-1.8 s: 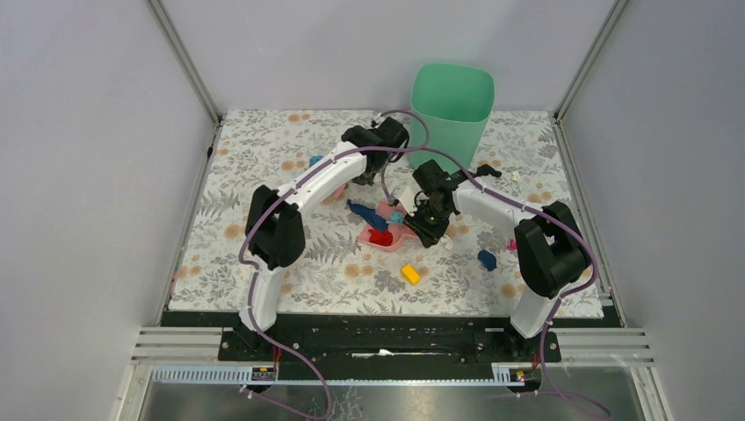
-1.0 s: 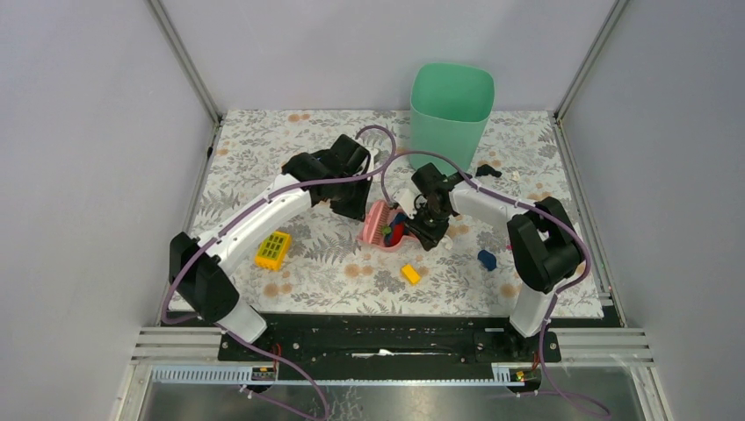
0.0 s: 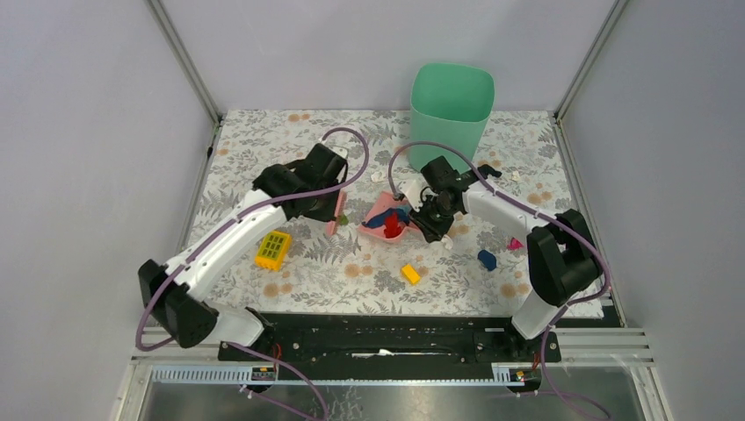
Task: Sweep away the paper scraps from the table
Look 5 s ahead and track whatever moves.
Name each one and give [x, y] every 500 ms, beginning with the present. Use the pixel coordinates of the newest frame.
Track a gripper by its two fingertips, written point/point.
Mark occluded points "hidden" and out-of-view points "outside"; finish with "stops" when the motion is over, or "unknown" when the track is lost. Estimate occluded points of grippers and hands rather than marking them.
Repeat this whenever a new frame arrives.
pink hand brush: [335, 213] [343, 218] [349, 203] [327, 198] [323, 213] [329, 231] [332, 240] [333, 240] [334, 240] [333, 240] [330, 235]
pink dustpan: [388, 219] [386, 209] [386, 210] [383, 199] [390, 160] [415, 111] [462, 68] [484, 58] [478, 70] [482, 63] [477, 89]
red paper scrap: [392, 226] [388, 217] [389, 219] [388, 208] [396, 172] [420, 125] [465, 84] [482, 81] [459, 100] hidden hidden
long dark blue paper scrap: [383, 217] [380, 208] [382, 209] [380, 198] [387, 161] [413, 111] [457, 68] [466, 74] hidden hidden hidden
light blue paper scrap: [404, 212] [401, 202] [402, 206] [404, 195] [406, 172] hidden hidden hidden hidden hidden hidden
green paper scrap: [342, 219] [348, 234] hidden [356, 219] stops
robot's left gripper: [326, 214]/[328, 215] [335, 221]/[337, 221] [337, 205]/[340, 205] [314, 209]/[317, 209] [309, 231]/[312, 231] [315, 239]/[317, 239] [316, 244]/[318, 244] [316, 244]/[318, 245] [317, 245]/[319, 246] [317, 245]/[319, 246] [315, 234]/[317, 235]
robot's right gripper: [428, 240]/[432, 233] [425, 235]/[428, 228] [426, 239]/[429, 232] [425, 228]/[428, 221] [430, 188]/[434, 180] [449, 155]/[456, 148] [493, 116]/[502, 111] [535, 95]/[542, 85] [535, 81]/[535, 70] [538, 70]/[538, 59] [538, 111]/[543, 99]

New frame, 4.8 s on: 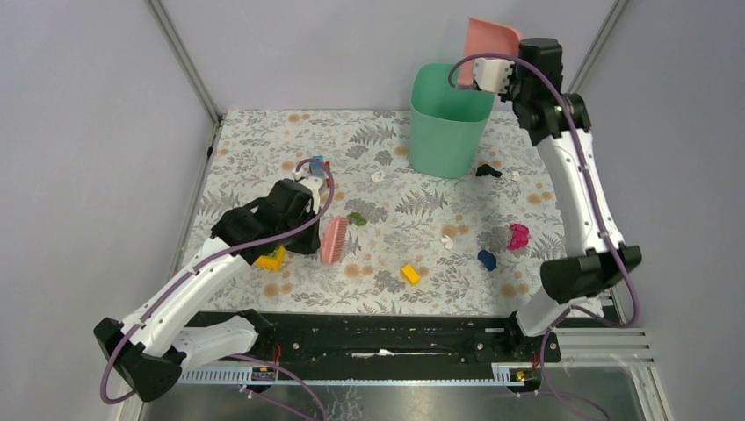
pink hand brush: [332, 240] [327, 223] [330, 217] [343, 217] [366, 215] [344, 181] [363, 168] [380, 166] [388, 181] [378, 186] [353, 185]
pink dustpan: [490, 52] [447, 171] [421, 223] [407, 232] [395, 233] [403, 237] [407, 238] [415, 231] [412, 229] [412, 227] [420, 216]
green paper scrap: [356, 219] [356, 219] [356, 219] [361, 220] [389, 219] [392, 220] [395, 219] [406, 212] [408, 216] [412, 227] [419, 218]
white paper scrap: [377, 177] [377, 177] [377, 177] [377, 177] [377, 177] [377, 177] [378, 177] [385, 180] [405, 201] [418, 216] [425, 208]
robot's left gripper: [316, 243]/[318, 244] [316, 216]/[319, 217] [329, 207]/[331, 208] [336, 213]/[338, 213] [355, 211]/[357, 212] [335, 180]/[338, 180] [359, 165]/[361, 166] [369, 165]/[371, 166] [380, 193]/[381, 194] [356, 188]/[358, 189] [338, 190]/[340, 191]
robot's right gripper: [546, 77]/[550, 66] [494, 209]/[497, 200] [464, 247]/[468, 240] [448, 252]/[452, 245] [440, 251]/[444, 244] [447, 256]/[451, 249] [451, 257]/[454, 250] [458, 253]/[463, 246] [454, 254]/[459, 248] [453, 253]/[457, 247] [462, 247]/[467, 240]

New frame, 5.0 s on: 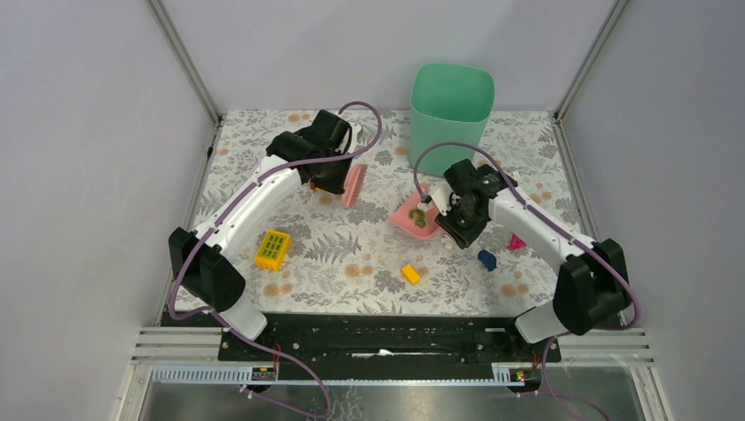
pink hand brush: [353, 185] [357, 189] [381, 204] [414, 213] [399, 203] [385, 192] [371, 193] [368, 212] [365, 229] [372, 226] [398, 213]
pink dustpan: [419, 215] [451, 236] [475, 259] [469, 260] [462, 240] [455, 221] [453, 184] [465, 122] [476, 69] [496, 81] [562, 90]
green paper scrap: [418, 217] [448, 239] [471, 259] [458, 259] [458, 247] [458, 234] [460, 202] [469, 144] [477, 93] hidden hidden
white paper scrap: [424, 207] [457, 228] [477, 248] [465, 248] [466, 235] [467, 222] [467, 206] hidden hidden hidden hidden
white paper scrap: [447, 241] hidden [447, 241] [447, 239] [444, 227] [442, 215] [438, 199] hidden hidden hidden hidden
robot's left gripper: [338, 190]/[341, 191] [341, 193]/[343, 194] [366, 202]/[368, 203] [406, 220]/[407, 221] [428, 228]/[430, 229] [397, 191]/[400, 192] [351, 209]/[353, 210] [346, 239]/[348, 240] [349, 240]/[351, 241] [349, 239]/[352, 240] [357, 230]/[359, 231]
robot's right gripper: [461, 246]/[466, 239] [499, 270]/[504, 263] [523, 286]/[528, 278] [515, 284]/[520, 277] [502, 277]/[507, 271] [497, 270]/[502, 263] [493, 221]/[499, 214] [499, 139]/[506, 131] [530, 93]/[535, 84] [537, 80]/[537, 70] [569, 81]/[574, 70]

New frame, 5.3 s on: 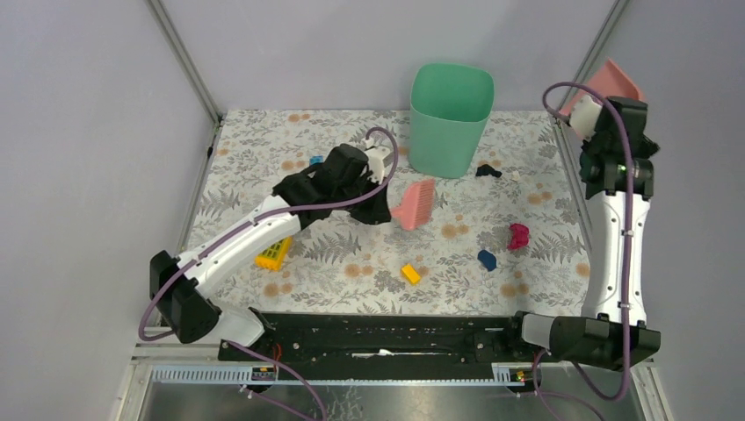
pink hand brush: [414, 205] [486, 228] [517, 245] [459, 227] [419, 190] [383, 202] [391, 217] [422, 226] [439, 223] [424, 207] [419, 194]
pink dustpan: [603, 95] [580, 135] [558, 160] [546, 174] [512, 200] [498, 248] [495, 266] [479, 262] [470, 253] stops
small dark blue paper scrap: [487, 259] [487, 259] [486, 260] [454, 252] [436, 241] [435, 240] [435, 240] [443, 241] [468, 245] [475, 246] [476, 245]
magenta paper scrap: [518, 236] [518, 236] [512, 233] [468, 215] [440, 203] stops
robot's left gripper: [389, 217]/[391, 218] [471, 235]/[473, 235] [506, 255]/[508, 254] [439, 234]/[441, 234] [394, 199]/[396, 199] [361, 205]/[363, 206] [380, 220]/[382, 222] [406, 226]/[408, 227] [428, 230]/[430, 230] [400, 198]/[402, 199] [403, 198]/[404, 200]
robot's right gripper: [639, 155]/[650, 146] [593, 203]/[605, 200] [562, 220]/[573, 218] [555, 230]/[566, 228] [541, 244]/[549, 239] [543, 286]/[548, 278] [548, 297]/[552, 289] [525, 285]/[529, 278] [511, 277]/[516, 270] stops

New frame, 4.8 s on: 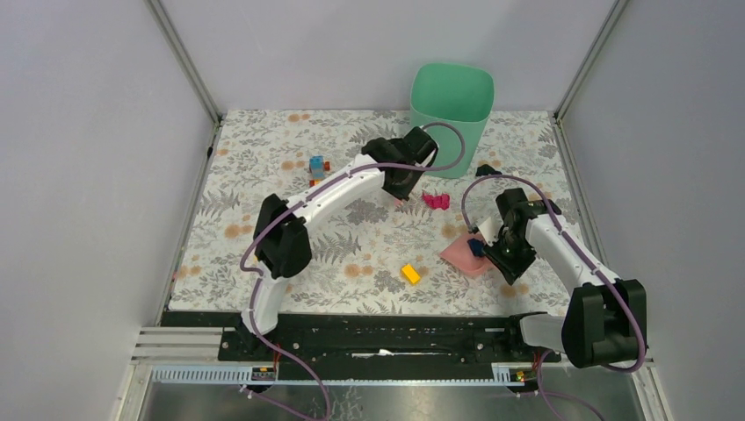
pink hand brush: [409, 193] [437, 205] [446, 210] [440, 192] [458, 199] [485, 199] [492, 186] [497, 193] [502, 201] [503, 204] [498, 184]
pink dustpan: [470, 252] [470, 247] [475, 241] [483, 240] [487, 238] [500, 232] [515, 226] stops
small dark blue paper scrap: [476, 247] [478, 242] [485, 237] [493, 235] [495, 235] hidden hidden hidden hidden hidden hidden
magenta paper scrap: [436, 201] [452, 212] [469, 223] [470, 220] [483, 225] [509, 227] [522, 220] [523, 224] [524, 227] [529, 233] [530, 239]
black paper scrap: [488, 171] [488, 171] [488, 171] [488, 171] [488, 171] [488, 171] hidden hidden [511, 219] [514, 227] [514, 234]
robot's left gripper: [397, 194]/[399, 195] [422, 212]/[423, 214] [426, 228]/[428, 230] [419, 200]/[420, 201] [438, 214]/[440, 216] [462, 222]/[463, 223] [471, 188]/[473, 189] [473, 180]/[475, 181] [473, 199]/[474, 200] [485, 232]/[487, 233] [470, 203]/[472, 205]
robot's right gripper: [510, 282]/[515, 276] [507, 280]/[513, 274] [512, 277]/[519, 273] [519, 276]/[526, 271] [521, 277]/[528, 272] [531, 271]/[538, 268] [547, 265]/[555, 262] stops

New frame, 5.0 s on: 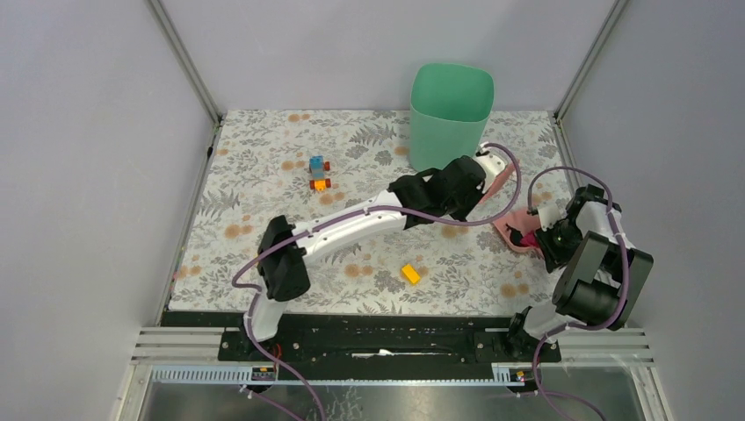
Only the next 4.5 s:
pink hand brush: [497, 183] [500, 171] [507, 163] [505, 168] [466, 200] [434, 206] [459, 186] [489, 203] [462, 218] [418, 215]
pink dustpan: [519, 230] [524, 230] [527, 232] [529, 234] [528, 235] [528, 234] [527, 234] [522, 244] [520, 248] [519, 242]
magenta paper scrap: [530, 240] [533, 239] [536, 242] [537, 244] [536, 245] [537, 243] [537, 244] [533, 253] stops
robot's left gripper: [467, 203]/[469, 204] [472, 190]/[473, 191] [490, 186]/[491, 185] [495, 192]/[496, 191] [464, 216]/[465, 215] [405, 238]/[407, 237] [462, 212]/[463, 211] [491, 222]/[492, 220] [451, 232]/[452, 230] [389, 235]/[391, 235]
robot's right gripper: [549, 270]/[556, 267] [553, 270]/[561, 267] [557, 273]/[565, 270] [557, 276]/[565, 273] [555, 278]/[563, 275] [560, 273]/[568, 269] [559, 280]/[567, 277] [554, 290]/[562, 287] [553, 289]/[561, 286] [550, 286]/[557, 283]

